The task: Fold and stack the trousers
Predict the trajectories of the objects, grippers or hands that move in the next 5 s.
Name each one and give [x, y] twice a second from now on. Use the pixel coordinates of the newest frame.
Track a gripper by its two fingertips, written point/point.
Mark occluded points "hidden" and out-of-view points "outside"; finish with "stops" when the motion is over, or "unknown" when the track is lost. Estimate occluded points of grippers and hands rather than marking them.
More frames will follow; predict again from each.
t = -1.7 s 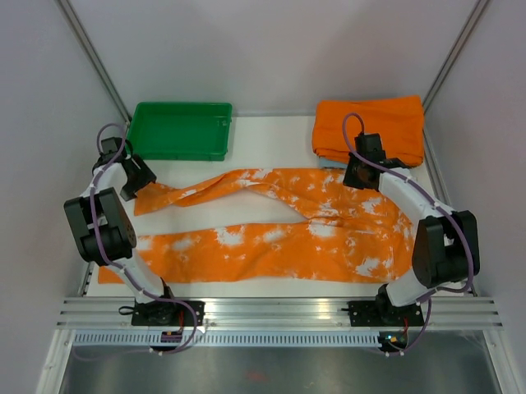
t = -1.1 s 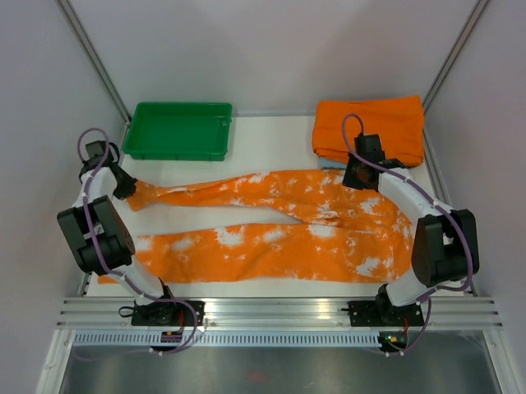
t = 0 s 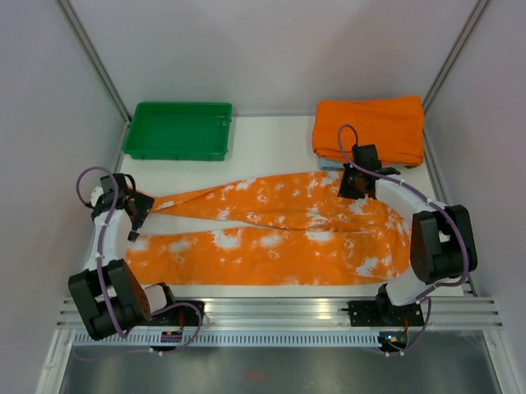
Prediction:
robot's left gripper: [138, 232]/[149, 208] [141, 229]/[143, 208] [140, 218]/[139, 210] [136, 213]/[136, 213] [115, 166]/[115, 166] [126, 178]/[142, 160] [125, 174]/[144, 156] [124, 207]/[139, 187] [140, 194]/[144, 189] [152, 190]/[152, 190] [150, 195]/[150, 195]
robot's right gripper: [339, 194]/[339, 194] [340, 196]/[341, 196] [342, 198]/[342, 198] [341, 201]/[341, 201] [340, 202]/[340, 202] [342, 200]/[342, 200] [346, 192]/[346, 192] [377, 194]/[377, 194] [363, 195]/[363, 195] [383, 173]/[383, 173] [396, 186]/[396, 186]

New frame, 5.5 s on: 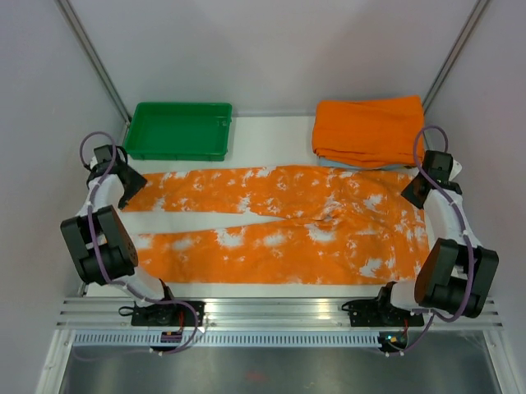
robot's left gripper: [128, 202]/[142, 187] [132, 194]/[150, 173] [145, 206]/[162, 184] [144, 209]/[161, 187] [138, 208]/[156, 185] [137, 211]/[153, 187] [136, 238]/[144, 211] [145, 275]/[146, 250] [140, 284]/[137, 256] [141, 288]/[138, 266] [139, 274]/[139, 274]
robot's right gripper: [408, 197]/[412, 200] [427, 209]/[442, 237] [414, 249]/[421, 277] [412, 254]/[418, 280] [411, 256]/[416, 282] [412, 257]/[415, 273] [412, 259]/[413, 261] stops

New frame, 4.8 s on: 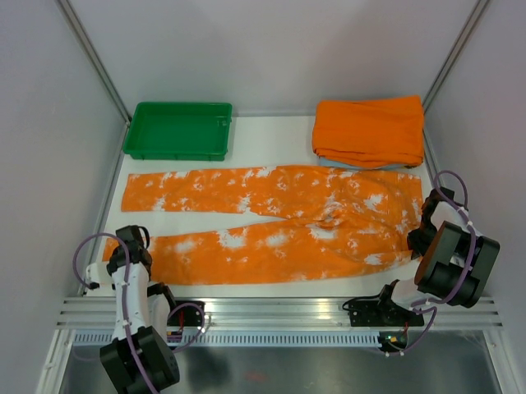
orange and white tie-dye trousers: [277, 225] [281, 214] [285, 198] [286, 193] [285, 193] [285, 192] [284, 191] [284, 191] [284, 191] [282, 194] [280, 205]
robot's left gripper: [139, 279]/[138, 271] [127, 254]/[127, 254] [123, 206]/[123, 206] [126, 187]/[126, 187] [131, 189]/[131, 189] [134, 185]/[135, 184] [120, 149]/[135, 131] [170, 175]/[173, 171] [193, 197]/[193, 197] [193, 201]/[193, 201] [184, 219]/[184, 219]
robot's right gripper: [411, 256]/[411, 257] [411, 249]/[411, 250] [421, 194]/[421, 195] [409, 179]/[409, 180] [402, 180]/[402, 181] [395, 178]/[395, 178] [394, 135]/[414, 148] [392, 179]/[392, 179] [384, 195]/[384, 195] [384, 203]/[384, 203] [389, 219]/[389, 219]

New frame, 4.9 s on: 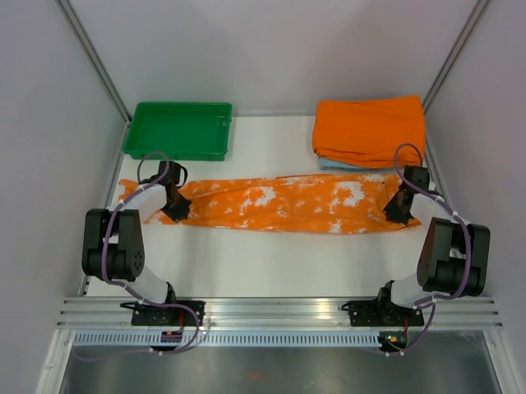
robot's left gripper: [185, 218]/[185, 218] [174, 207]/[176, 206] [170, 208]/[170, 208] [169, 212]/[169, 212] [170, 190]/[171, 189] [153, 178]/[172, 159] [140, 183]/[155, 162] [139, 192]/[154, 172] [142, 201]/[153, 186] [140, 192]/[145, 184] [140, 187]/[141, 185]
robot's right gripper: [389, 218]/[389, 218] [392, 215]/[392, 215] [391, 189]/[391, 189] [388, 195]/[388, 195] [387, 197]/[387, 197] [388, 194]/[389, 195] [384, 185]/[395, 191] [376, 196]/[389, 204] [376, 197]/[389, 205] [375, 200]/[388, 208] [375, 202]/[387, 209]

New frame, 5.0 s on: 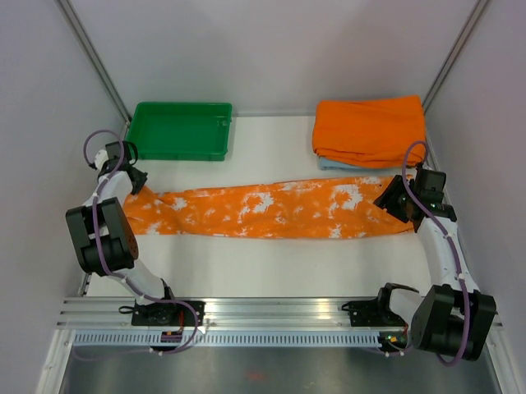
robot's left gripper: [140, 187]/[141, 184] [143, 188]/[143, 187] [144, 186]/[144, 186] [122, 192]/[122, 192] [115, 198]/[115, 198] [111, 204]/[111, 204] [119, 200]/[119, 200] [126, 196]/[128, 195] [122, 184]/[143, 165] [158, 205]/[158, 205] [166, 206]/[166, 206]
robot's right gripper: [375, 202]/[387, 209] [377, 202]/[389, 209] [383, 201]/[394, 207] [378, 208]/[388, 214] [377, 208]/[387, 214] [376, 209]/[386, 215] [376, 208]/[386, 214] [376, 202]/[386, 209] [370, 199]/[379, 205] [378, 208]/[378, 208] [398, 220]/[398, 220]

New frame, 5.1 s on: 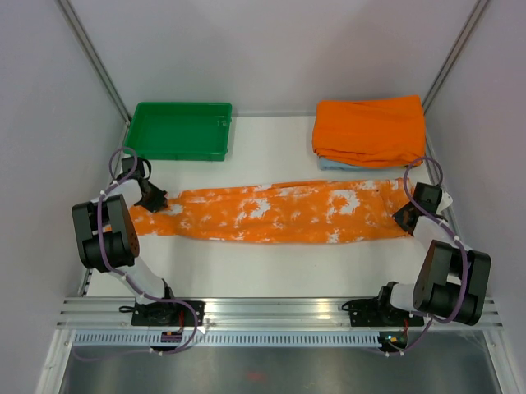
orange and white tie-dye trousers: [277, 213] [278, 213] [278, 213] [278, 213] [278, 213] [278, 212] [281, 211] [293, 211] [303, 213] [306, 213] [312, 213]
robot's left gripper: [166, 206]/[166, 206] [157, 181]/[169, 169] [128, 224]/[136, 201] [107, 228]/[116, 203] [114, 235]/[121, 213] [119, 221]/[119, 221] [121, 178]/[121, 178] [192, 172]/[192, 172] [241, 196]/[241, 196] [281, 191]/[281, 191] [304, 201]/[304, 201]
robot's right gripper: [400, 221]/[400, 221] [397, 191]/[412, 203] [393, 176]/[412, 192] [384, 181]/[403, 197] [384, 182]/[403, 199] [385, 186]/[404, 203] [377, 181]/[395, 196] [354, 180]/[372, 192] [354, 186]/[372, 200] [354, 190]/[372, 204] [355, 190]/[374, 204]

